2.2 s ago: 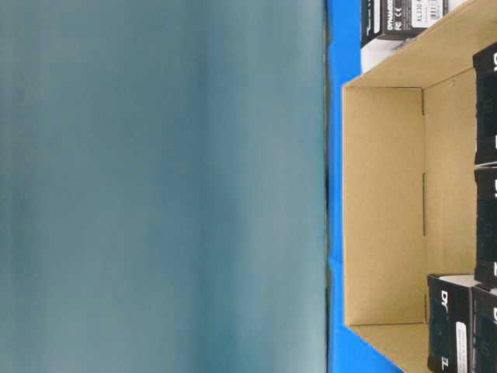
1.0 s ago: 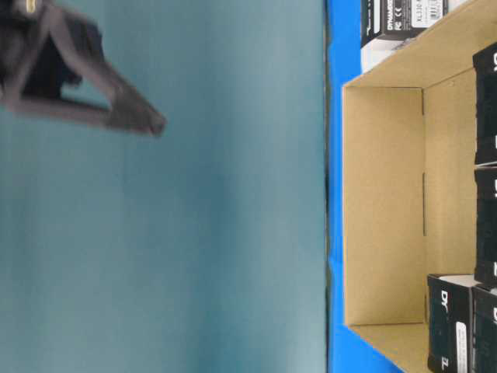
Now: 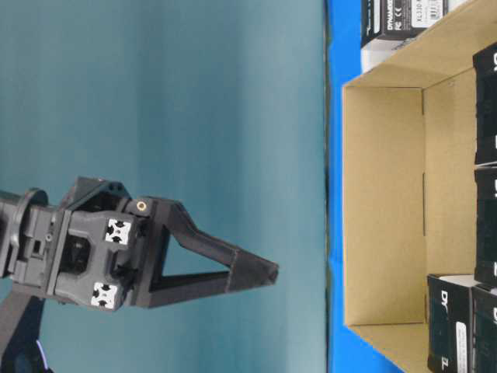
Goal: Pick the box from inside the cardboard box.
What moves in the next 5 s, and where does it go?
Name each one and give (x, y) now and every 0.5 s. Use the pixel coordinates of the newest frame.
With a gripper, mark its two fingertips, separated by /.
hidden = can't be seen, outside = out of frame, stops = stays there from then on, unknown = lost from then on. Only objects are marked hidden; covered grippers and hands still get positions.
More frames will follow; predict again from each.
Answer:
small black and white Dynamixel box: (475, 326) (475, 326) (475, 326) (475, 326) (475, 326) (476, 326) (471, 325) (455, 319) (443, 313) (439, 309) (434, 305)
robot's right gripper: (261, 285)/(261, 285) (313, 311)/(313, 310) (320, 365)/(326, 334) outside/(367, 332) (445, 359)/(414, 319) (458, 361)/(423, 319) (448, 337)/(418, 294) (426, 328)/(403, 285) (406, 317)/(388, 275) (400, 316)/(382, 275) (385, 323)/(370, 282)

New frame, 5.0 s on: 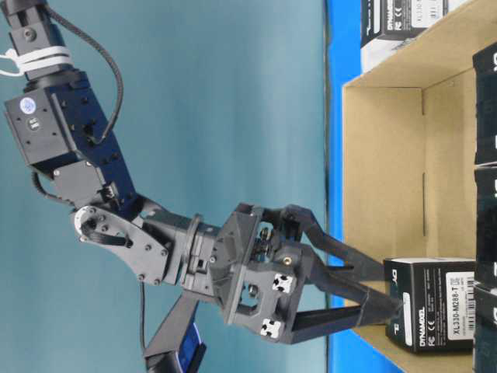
small black and white Dynamixel box: (434, 305) (434, 305) (434, 305) (434, 305) (434, 305) (434, 305) (434, 305) (434, 305) (434, 306) (435, 306) (354, 301)
robot's right gripper: (385, 324)/(370, 282) (197, 337)/(220, 303) outside/(41, 296) (21, 296)/(72, 280) (195, 305)/(206, 286) (323, 309)/(302, 291) (372, 313)/(341, 296) (409, 313)/(371, 296) (454, 323)/(406, 304) (446, 321)/(417, 309) (397, 317)/(375, 305)

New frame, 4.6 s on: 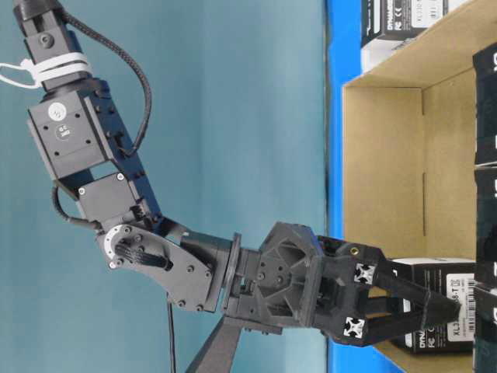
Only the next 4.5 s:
small black and white Dynamixel box: (435, 306) (336, 300) (242, 205) (147, 110) (117, 18) (305, 0) (411, 0) (421, 0) (430, 0) (438, 0)
robot's right gripper: (447, 321)/(417, 309) (339, 317)/(325, 306) (58, 229)/(82, 233) outside/(27, 168) (108, 6)/(127, 33) outside outside outside outside outside/(384, 15)

